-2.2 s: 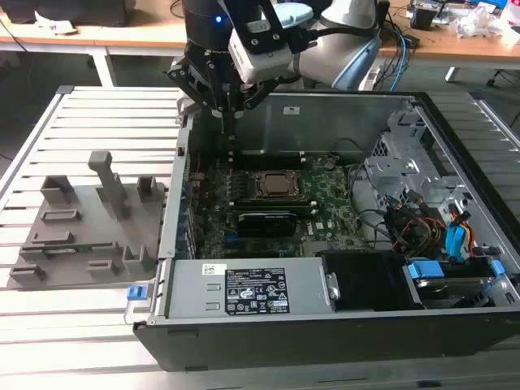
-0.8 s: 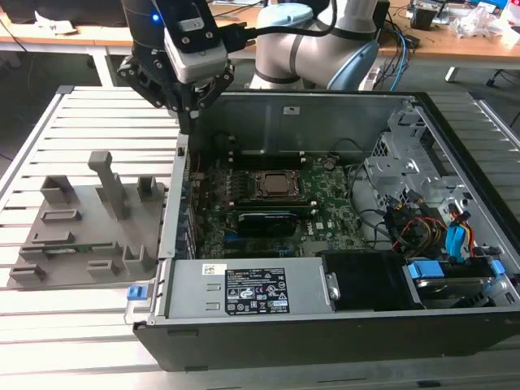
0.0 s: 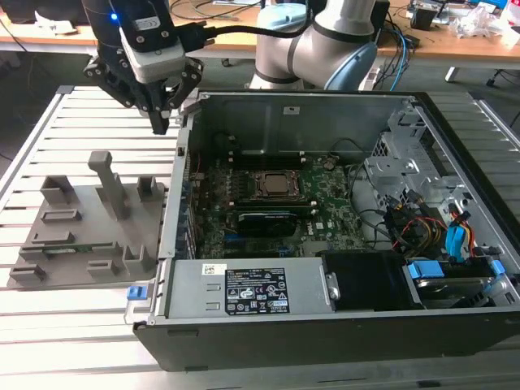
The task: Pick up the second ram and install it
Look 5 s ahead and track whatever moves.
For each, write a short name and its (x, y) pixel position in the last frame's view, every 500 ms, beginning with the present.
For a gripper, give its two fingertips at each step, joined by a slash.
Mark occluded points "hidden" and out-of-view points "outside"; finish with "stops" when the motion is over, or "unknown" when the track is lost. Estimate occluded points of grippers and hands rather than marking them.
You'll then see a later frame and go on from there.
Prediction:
black two-finger robot gripper: (158, 134)/(163, 133) (138, 134)/(144, 133) (123, 134)/(130, 133) (115, 134)/(122, 133) (104, 134)/(110, 133) (88, 134)/(94, 133) (74, 134)/(80, 134) (61, 134)/(68, 134) (49, 136)/(56, 137) (38, 138)/(44, 139) (26, 140)/(32, 141)

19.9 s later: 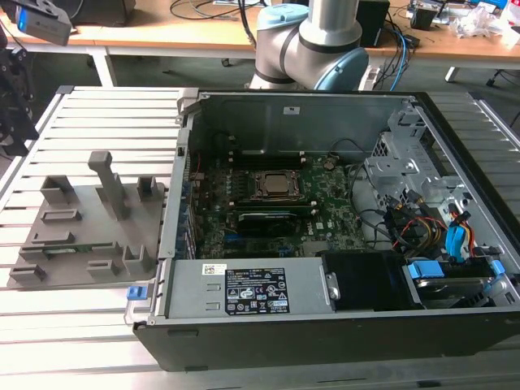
black two-finger robot gripper: (19, 155)/(32, 138) (20, 157)/(33, 141) (22, 159)/(35, 143) (23, 161)/(36, 145) (25, 164)/(37, 147) (26, 166)/(38, 149) (28, 169)/(41, 152) (30, 171)/(42, 155) (32, 174)/(43, 158) (34, 177)/(45, 161) (36, 181)/(47, 164)

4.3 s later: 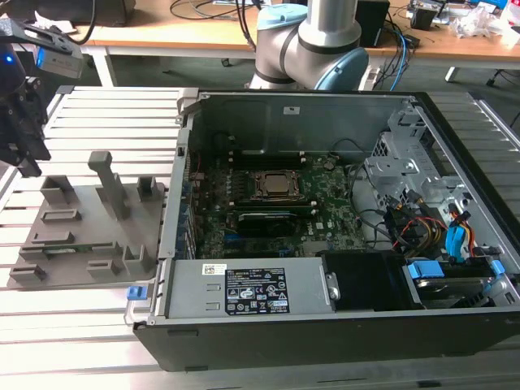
black two-finger robot gripper: (32, 175)/(44, 159) (35, 179)/(46, 163) (38, 183)/(49, 167) (40, 187)/(51, 170) (43, 190)/(53, 174) (44, 195)/(55, 177) (45, 199)/(56, 180) (46, 204)/(58, 184) (47, 208)/(60, 187) (49, 210)/(61, 190) (50, 212)/(62, 193)

